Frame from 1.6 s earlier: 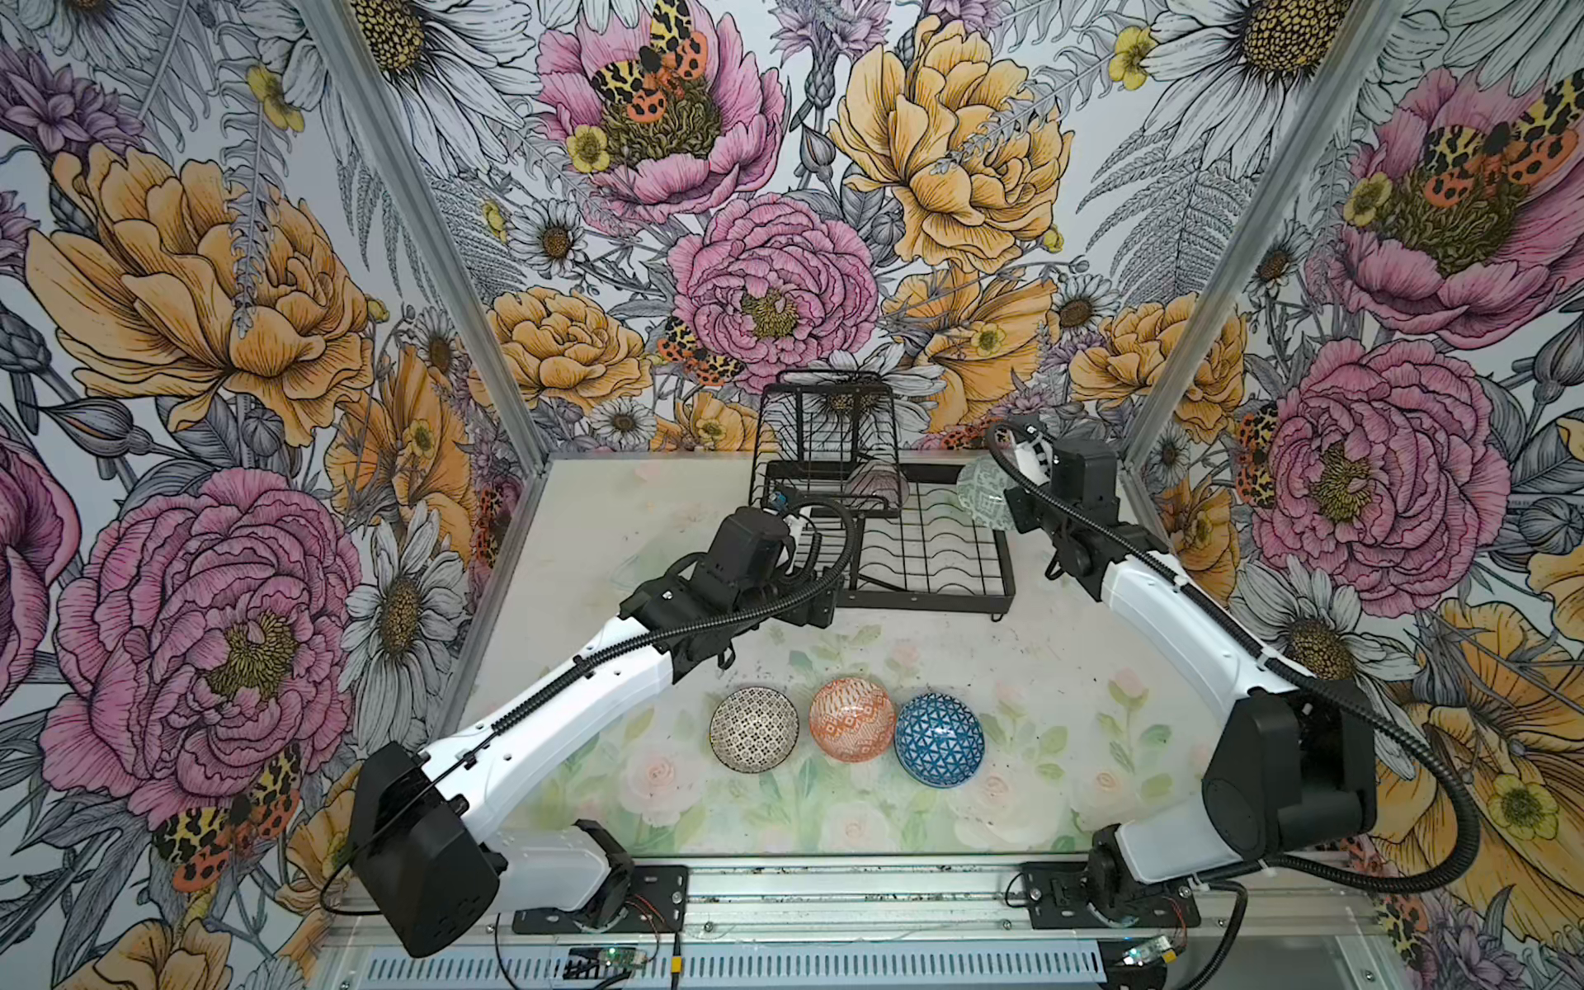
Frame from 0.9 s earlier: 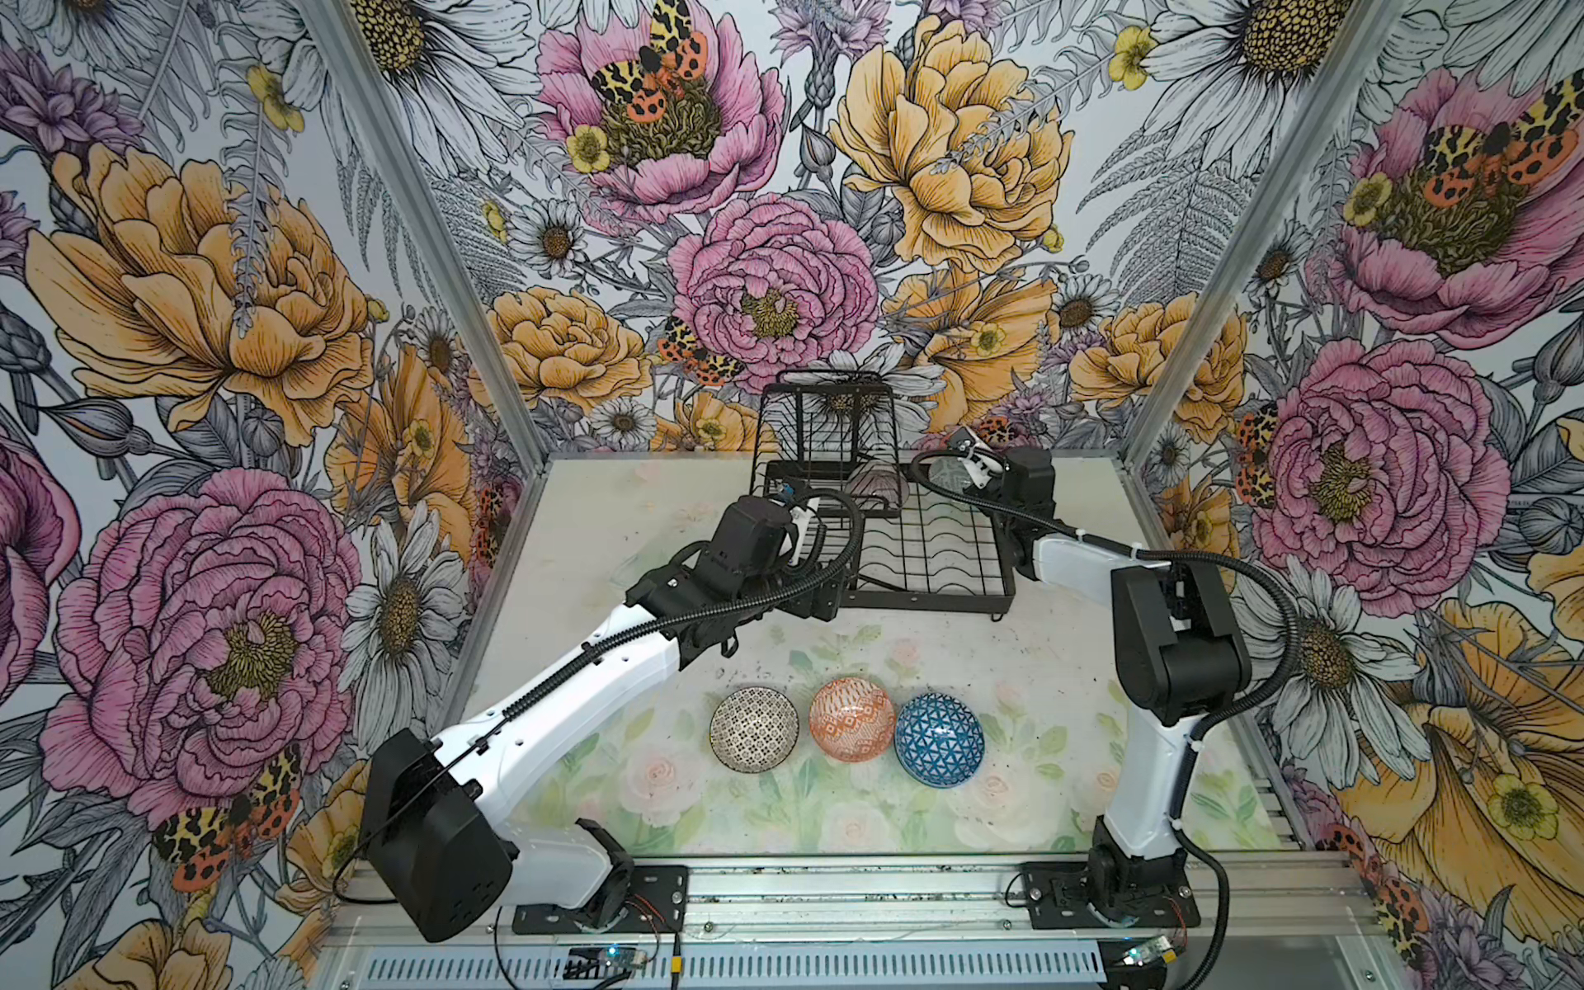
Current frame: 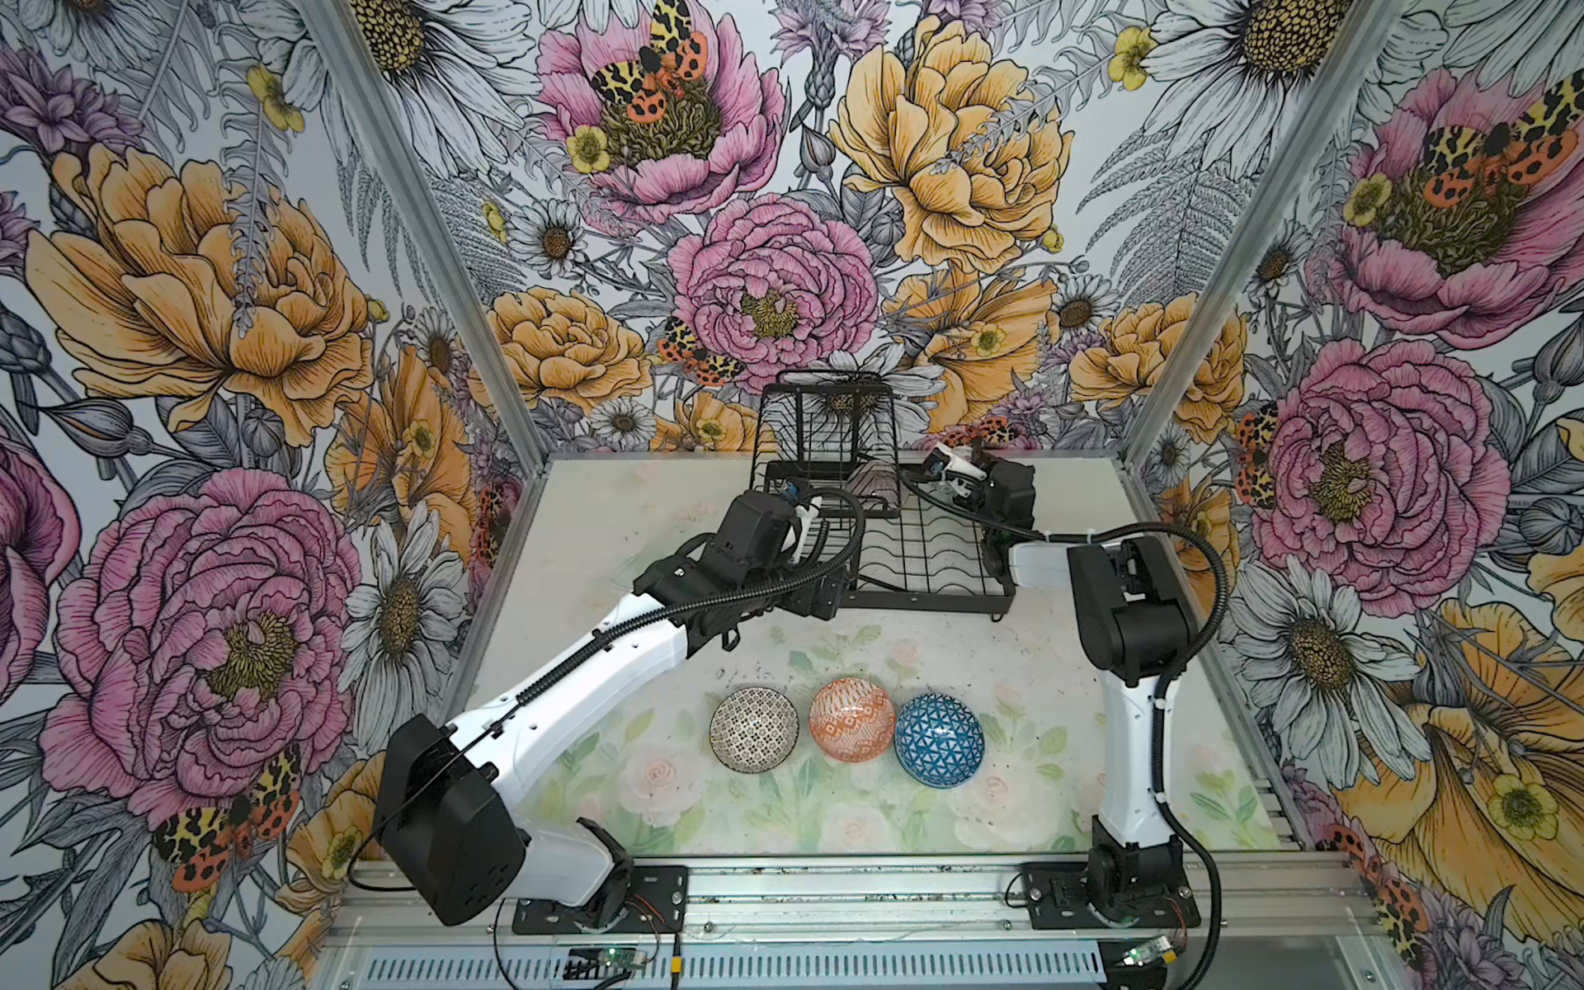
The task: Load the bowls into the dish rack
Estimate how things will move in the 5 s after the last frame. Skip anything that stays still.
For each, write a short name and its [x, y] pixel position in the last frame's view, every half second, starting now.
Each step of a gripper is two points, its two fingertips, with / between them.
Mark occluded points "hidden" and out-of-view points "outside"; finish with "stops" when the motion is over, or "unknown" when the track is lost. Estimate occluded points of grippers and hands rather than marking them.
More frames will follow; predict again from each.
robot's left gripper: [785, 558]/[846, 579] [784, 559]/[845, 579] [784, 559]/[845, 579] [785, 559]/[846, 579] [786, 560]/[847, 580] [775, 558]/[837, 579] [753, 566]/[816, 583] [709, 590]/[774, 600] [673, 644]/[740, 644] [753, 664]/[814, 688] [859, 696]/[898, 721]
robot's right gripper: [973, 452]/[978, 448] [964, 460]/[968, 456] [959, 467]/[962, 462] [958, 469]/[963, 462] [946, 490]/[970, 456] [953, 474]/[994, 432] [949, 484]/[1009, 454] [949, 541]/[1011, 526] [938, 565]/[997, 552] stops

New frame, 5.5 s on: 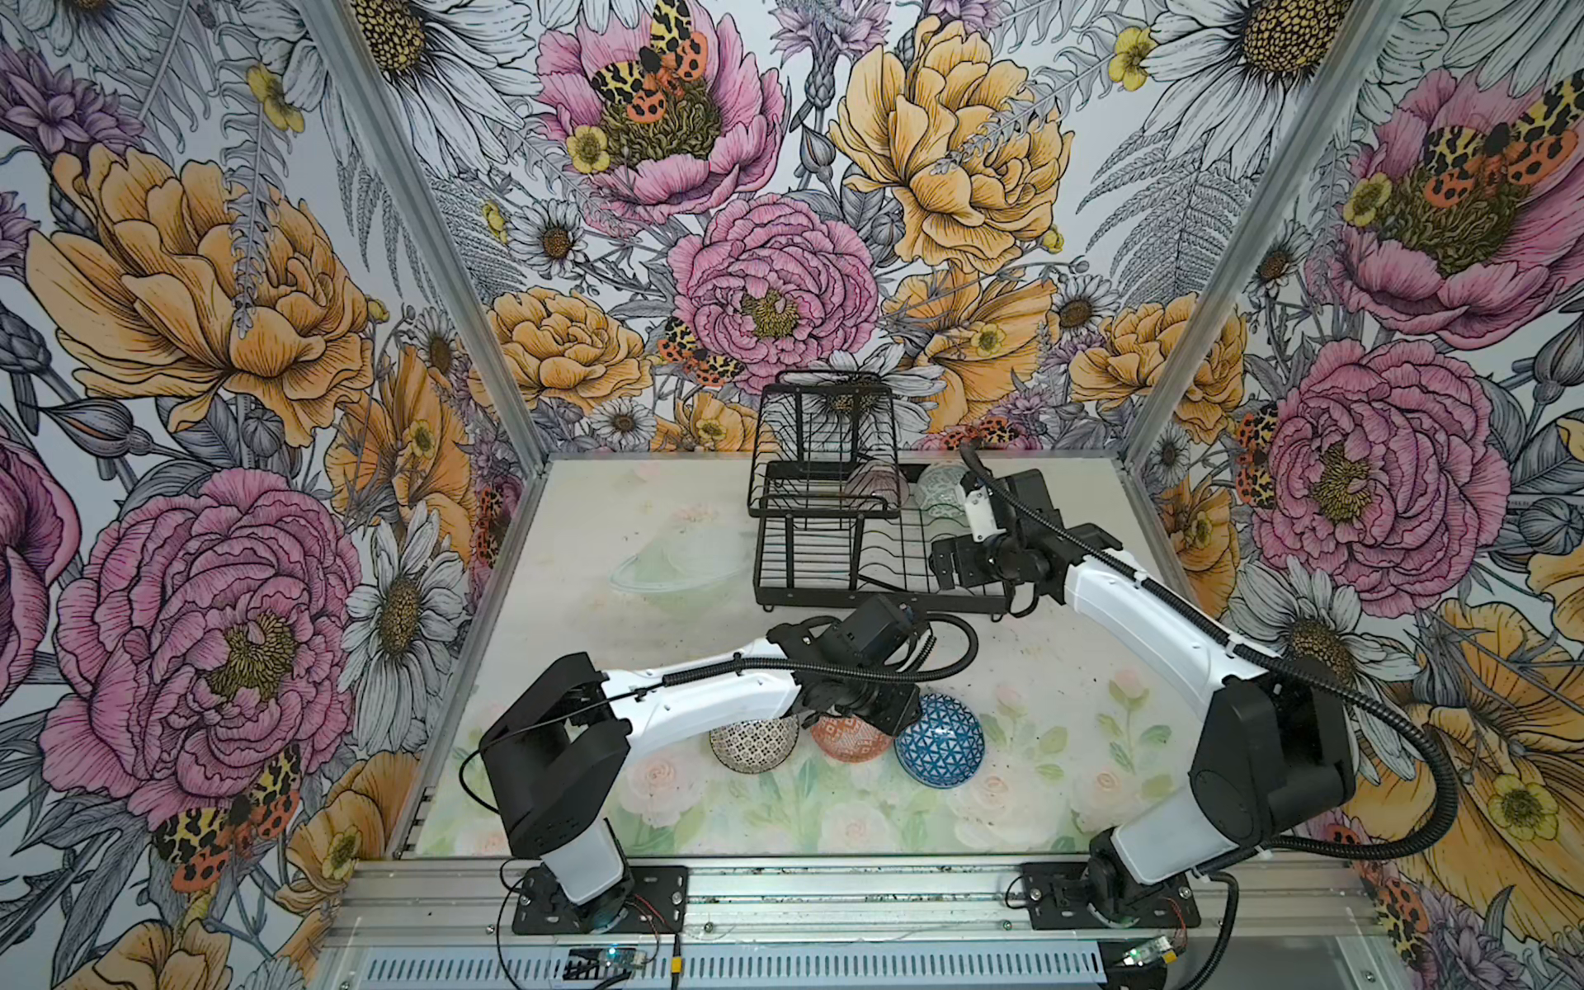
blue patterned bowl: [938, 738] [943, 741] [943, 742] [940, 740] [938, 738] [938, 739] [939, 740] [941, 737] [943, 724] [912, 640] [899, 583]
robot's left gripper: [905, 709]/[921, 718] [913, 716]/[919, 720] [910, 714]/[912, 714] [909, 705]/[910, 706] [906, 701]/[911, 704] [900, 697]/[921, 711] [911, 709]/[927, 720] [911, 714]/[914, 716] [912, 696]/[914, 698] [858, 593]/[861, 594] [858, 563]/[861, 564]
robot's right gripper: [931, 563]/[990, 551] [934, 567]/[993, 554] [937, 571]/[996, 559] [938, 569]/[997, 558] [938, 570]/[997, 559] [939, 569]/[998, 558] [941, 572]/[1001, 561] [942, 571]/[1001, 561] [947, 565]/[1007, 555] [962, 540]/[1022, 534] [925, 567]/[975, 560]

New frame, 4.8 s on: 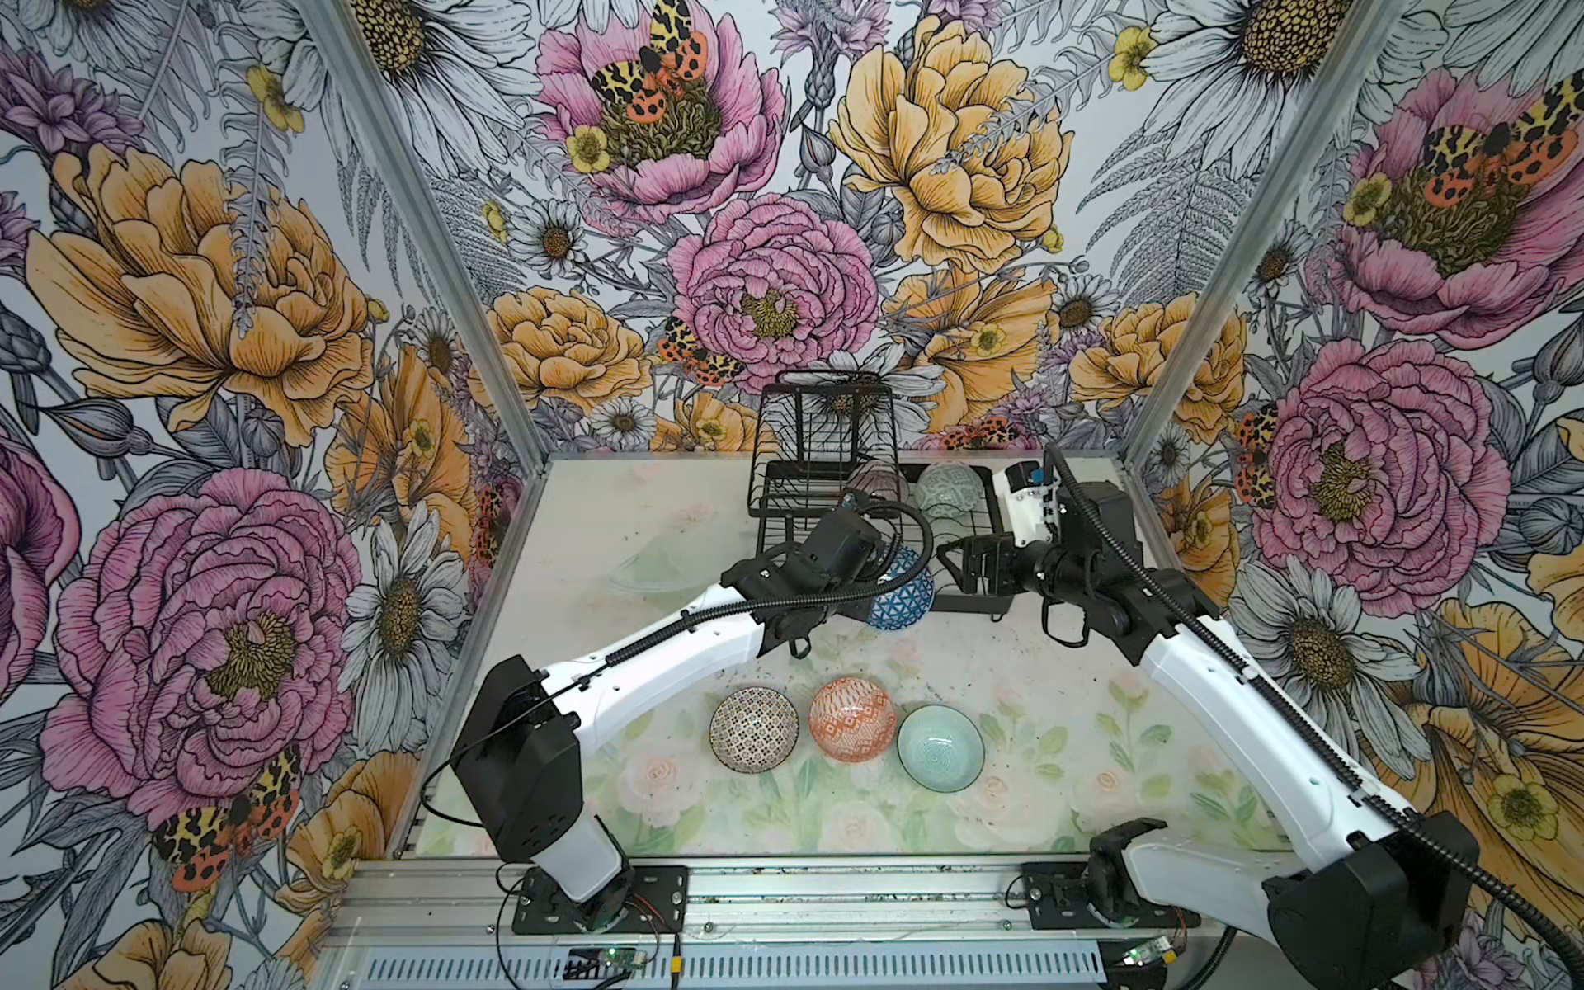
blue patterned bowl: [894, 589] [906, 575] [912, 568] [917, 567] [925, 562] [932, 539] [934, 522] [920, 522] [905, 521] [890, 517] [882, 515]
robot's left gripper: [853, 571]/[856, 572] [864, 556]/[867, 557] [877, 550]/[880, 550] [876, 552]/[880, 554] [813, 538]/[876, 562] [802, 544]/[864, 569] [799, 550]/[860, 574] [798, 550]/[859, 574] [792, 552]/[853, 575] stops
robot's right gripper: [940, 551]/[996, 543] [915, 569]/[956, 567] [920, 564]/[940, 564] [927, 561]/[936, 561] [945, 551]/[954, 550] [963, 518]/[971, 513] [963, 500]/[971, 493] [948, 518]/[954, 511] [925, 512]/[930, 505] [907, 501]/[912, 495] [894, 487]/[899, 480]

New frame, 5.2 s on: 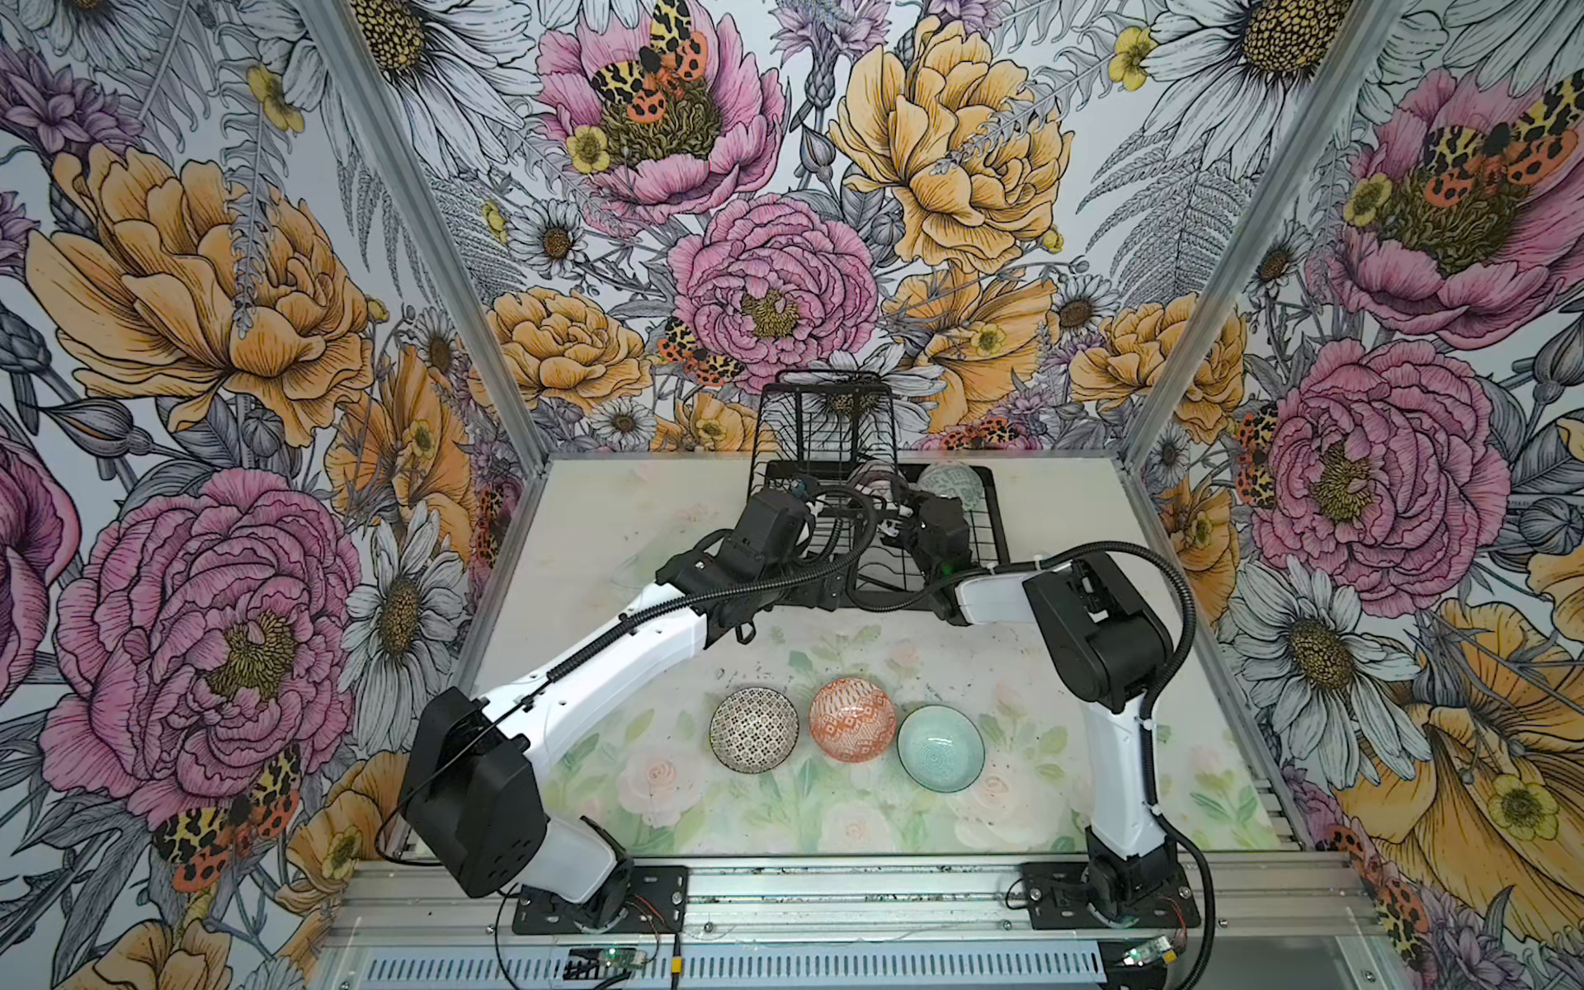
robot's left gripper: [785, 550]/[847, 571] [784, 554]/[845, 576] [786, 555]/[847, 577] [786, 556]/[847, 577] [785, 561]/[845, 583] [783, 563]/[843, 584] [783, 565]/[843, 586] [779, 562]/[840, 583] [756, 554]/[818, 572] [719, 598]/[783, 611] [694, 666]/[759, 672]
robot's right gripper: [890, 487]/[895, 481] [886, 488]/[890, 481] [886, 487]/[890, 480] [889, 486]/[893, 479] [882, 494]/[885, 487] [878, 497]/[881, 488] [875, 509]/[888, 481] [885, 519]/[910, 473] [917, 518]/[949, 473] [936, 523]/[987, 482] [926, 528]/[986, 497]

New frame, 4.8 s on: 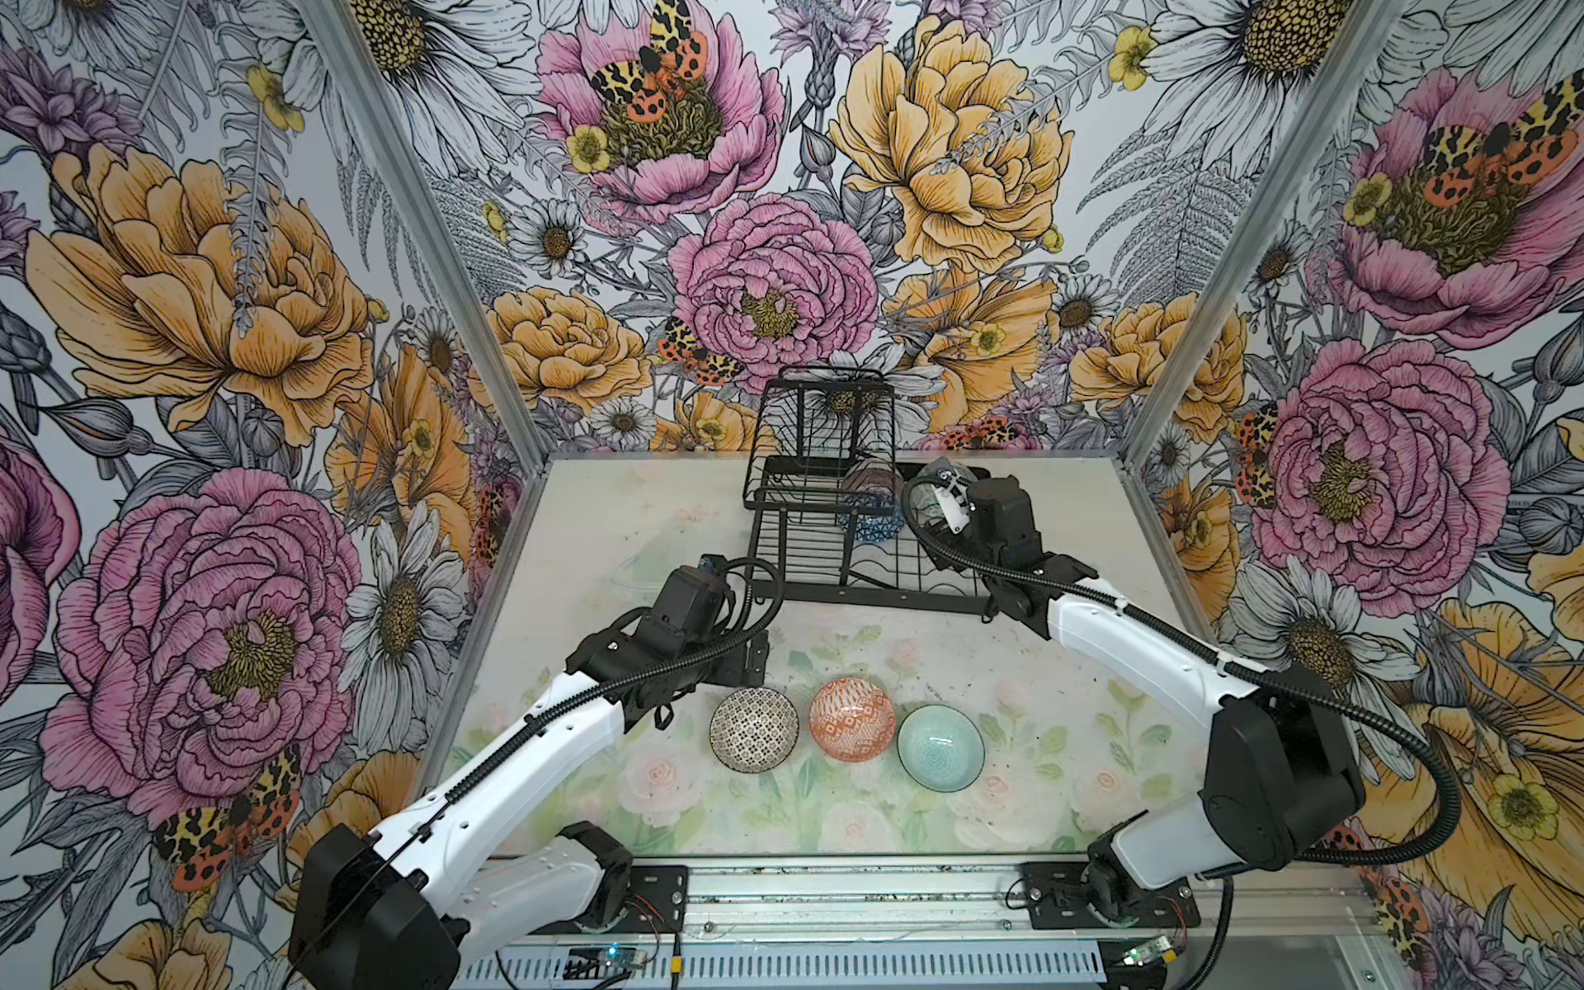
brown and white patterned bowl: [752, 728] [752, 728] [752, 728] [752, 728] [759, 722] [768, 713] [771, 704] [770, 683] [797, 638] [840, 604] [855, 594]
robot's left gripper: [702, 642]/[766, 650] [693, 680]/[758, 679] [682, 713]/[747, 703] [697, 718]/[750, 712] [718, 724]/[754, 722] [742, 718]/[754, 717] [743, 711]/[751, 710] [727, 692]/[733, 692] [753, 631]/[759, 631] [806, 583]/[812, 584] [827, 575]/[833, 576]
robot's right gripper: [931, 524]/[988, 489] [935, 535]/[996, 513] [932, 546]/[991, 526] [930, 543]/[989, 523] [933, 543]/[992, 524] [933, 546]/[992, 526] [935, 546]/[994, 527] [932, 545]/[990, 527] [932, 545]/[991, 530] [896, 573]/[951, 557] [873, 579]/[923, 564]

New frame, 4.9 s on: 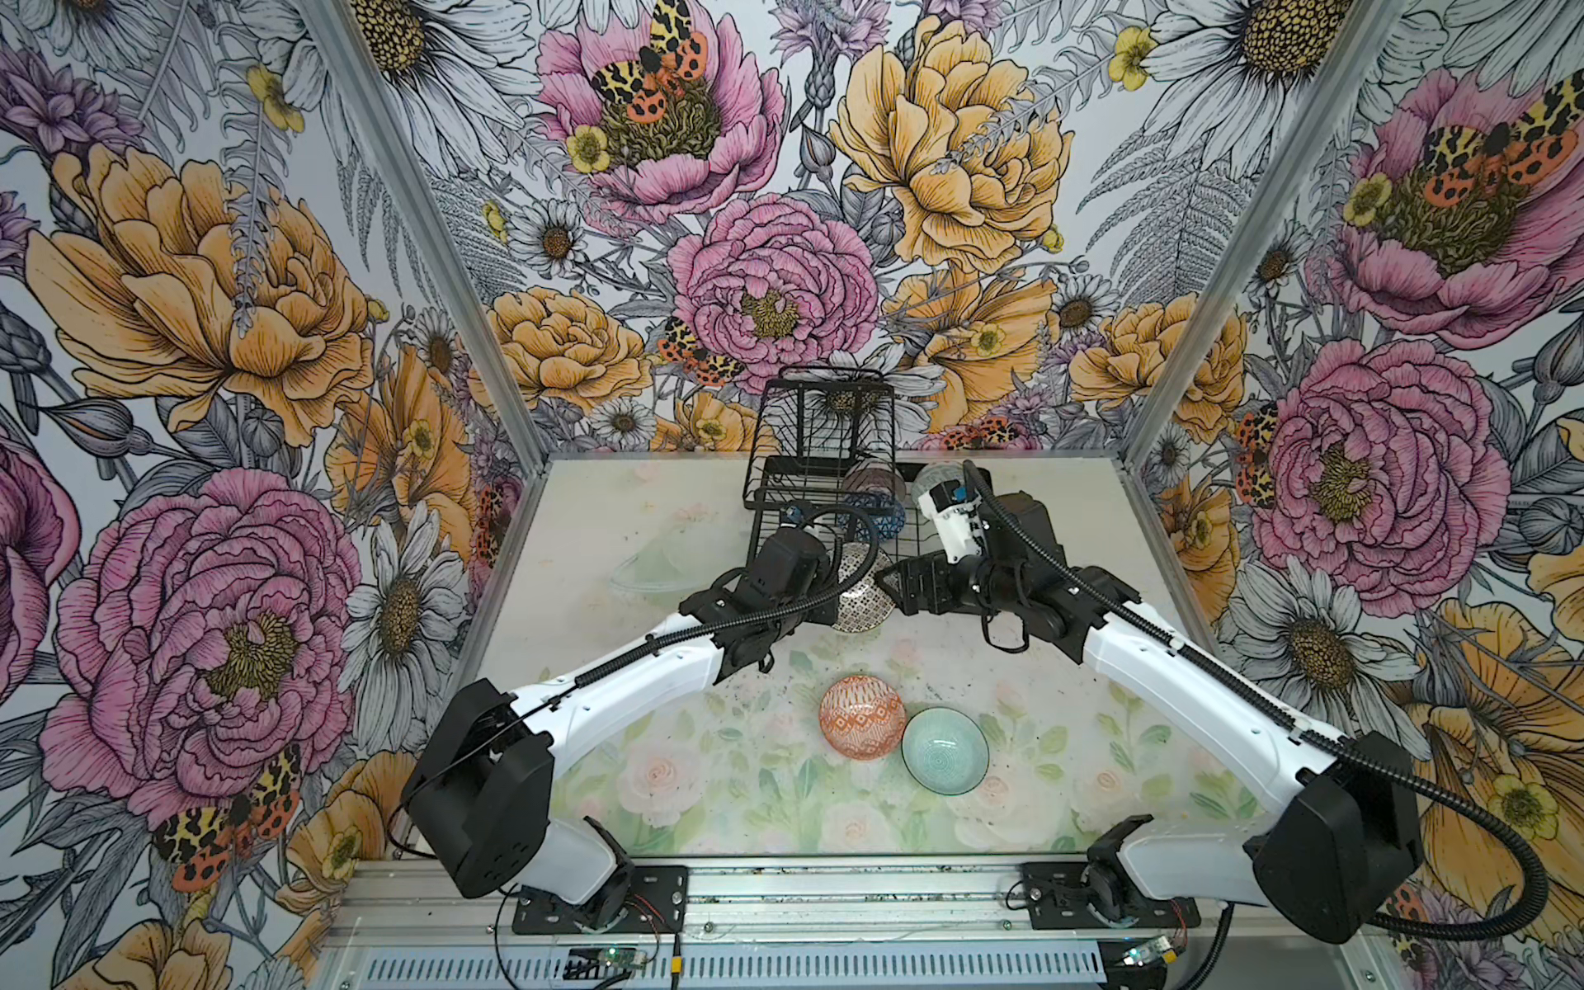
brown and white patterned bowl: [854, 594] [862, 596] [866, 594] [867, 594] [874, 598] [892, 599] [933, 579] [949, 565] [953, 546] [950, 528] [946, 519]
robot's left gripper: [824, 575]/[830, 576] [840, 574]/[846, 575] [845, 573]/[851, 574] [846, 575]/[852, 576] [840, 574]/[871, 581] [813, 577]/[875, 596] [785, 578]/[848, 597] stops
robot's right gripper: [876, 578]/[928, 563] [867, 584]/[899, 577] [878, 580]/[889, 577] [879, 581]/[890, 579] [882, 584]/[892, 581] [902, 589]/[913, 586] [949, 568]/[960, 565] [975, 531]/[984, 527] [979, 518]/[986, 514] [972, 498]/[978, 493] [966, 500]/[970, 495]

